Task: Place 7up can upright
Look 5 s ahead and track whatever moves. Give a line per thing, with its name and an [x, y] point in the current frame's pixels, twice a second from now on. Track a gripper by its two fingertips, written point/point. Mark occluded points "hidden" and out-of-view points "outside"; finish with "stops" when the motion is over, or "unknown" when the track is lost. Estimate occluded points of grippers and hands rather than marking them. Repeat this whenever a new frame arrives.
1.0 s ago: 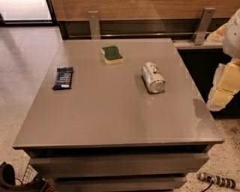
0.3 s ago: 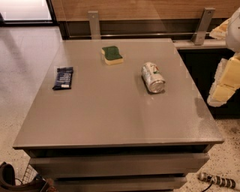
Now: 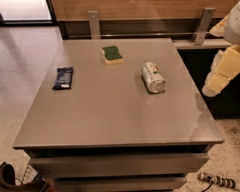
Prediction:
robot gripper with yellow fingers: [208, 93]/[211, 32] [182, 69]/[202, 41] [164, 61]/[195, 47] [151, 61]/[189, 53] [144, 63]/[185, 56] [139, 65]/[181, 57] [134, 68]/[178, 59] [134, 72]/[175, 64] [134, 76]/[173, 70] [142, 82]/[166, 77] [145, 81]/[165, 75]

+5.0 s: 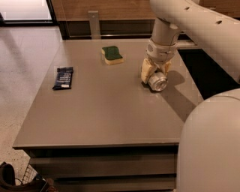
silver 7up can: [155, 76] [154, 75] [155, 74] [162, 62] [169, 47] [167, 49] [163, 56] [159, 62] [155, 69] [155, 74] [154, 76]
robot gripper with yellow fingers: [145, 81]/[165, 75] [144, 80]/[165, 74] [145, 79]/[165, 72] [152, 68]/[170, 61] [159, 54]/[173, 44] [158, 56]/[168, 44] [154, 64]/[163, 51] [151, 70]/[159, 57] [148, 77]/[155, 64] [148, 82]/[155, 69] [147, 84]/[154, 71]

